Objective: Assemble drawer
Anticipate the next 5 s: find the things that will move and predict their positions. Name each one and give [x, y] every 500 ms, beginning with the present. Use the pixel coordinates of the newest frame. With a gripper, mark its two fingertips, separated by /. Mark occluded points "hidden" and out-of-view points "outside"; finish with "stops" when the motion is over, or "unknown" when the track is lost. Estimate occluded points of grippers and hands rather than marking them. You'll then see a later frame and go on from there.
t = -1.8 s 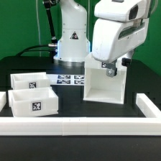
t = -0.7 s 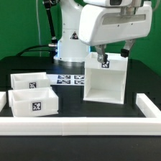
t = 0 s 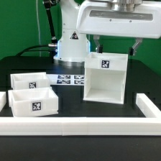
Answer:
white drawer housing: [106, 77] [106, 77] [106, 77] [106, 77] [104, 77] [101, 77] [102, 78] [104, 83] [108, 87] [110, 88] [112, 88]
gripper: [102, 53]/[128, 54] [106, 52]/[131, 55] [111, 57]/[135, 58] [111, 60]/[134, 61] [113, 62]/[132, 63] [122, 62]/[123, 62] [122, 62]/[123, 62] [125, 67]/[127, 67] [132, 73]/[133, 73] [134, 72]/[135, 72] [135, 73]/[136, 73]

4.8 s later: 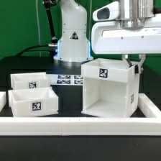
white drawer housing: [111, 88] [115, 88] [119, 88] [123, 89] [127, 90] [129, 91] stops
gripper: [134, 72]/[136, 73] [136, 73]/[137, 73] [134, 74]/[135, 74] [137, 77]/[138, 77] [140, 81]/[141, 81] [142, 83]/[143, 83] [139, 81]/[148, 85] [118, 62]/[140, 64] [112, 61]/[136, 62] [97, 64]/[129, 61] [88, 65]/[118, 61]

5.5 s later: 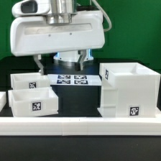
white drawer tray with knob: [34, 102] [34, 102] [34, 102] [34, 102] [34, 102] [34, 102] [34, 102] [35, 101] [41, 99] [45, 100] [57, 101]
gripper: [47, 74]/[75, 70] [46, 77]/[74, 73] [38, 88]/[64, 85] [34, 91]/[59, 88] [35, 99]/[60, 95] [37, 102]/[59, 99] [45, 101]/[53, 100] [49, 101]/[50, 100] [56, 96]/[57, 96] [56, 97]/[57, 96] [58, 97]/[59, 97]

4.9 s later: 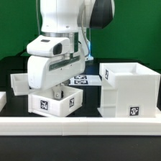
white drawer tray with knob: [56, 101] [62, 102] [68, 102] [75, 103] [83, 104] [83, 105] [85, 105] [89, 107] [89, 107] [94, 107] [94, 107]
gripper: [59, 97]/[60, 97] [59, 97]/[59, 97] [70, 98]/[70, 97] [70, 98]/[70, 98] [79, 99]/[79, 99] [78, 100]/[78, 99] [76, 100]/[77, 100] [79, 102]/[79, 101] [81, 103]/[81, 102] [84, 103]/[84, 103] [83, 103]/[83, 103]

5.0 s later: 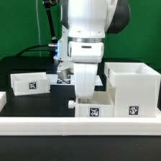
white drawer tray with knob: [94, 107] [93, 107] [94, 107] [93, 107] [92, 108] [94, 108] [94, 107] [96, 108] [99, 108] stops
gripper: [83, 103]/[83, 103] [82, 103]/[82, 103] [82, 103]/[82, 103] [81, 103]/[81, 103] [81, 103]/[81, 103] [82, 103]/[82, 103] [82, 103]/[82, 103] [84, 103]/[84, 103] [86, 104]/[86, 103] [87, 105]/[86, 97] [87, 89]/[86, 81]

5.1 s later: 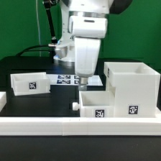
white drawer tray with knob: [99, 108] [99, 108] [99, 108] [99, 108] [102, 108] [110, 108] [114, 108] [122, 107] [125, 107] stops
gripper: [83, 89]/[83, 81] [70, 95]/[69, 86] [56, 104]/[56, 93] [72, 106]/[72, 95] [78, 107]/[76, 95] [86, 108]/[84, 96] [93, 108]/[90, 96] [102, 107]/[97, 95] [102, 108]/[96, 96] [68, 97]/[68, 88] [40, 81]/[46, 74]

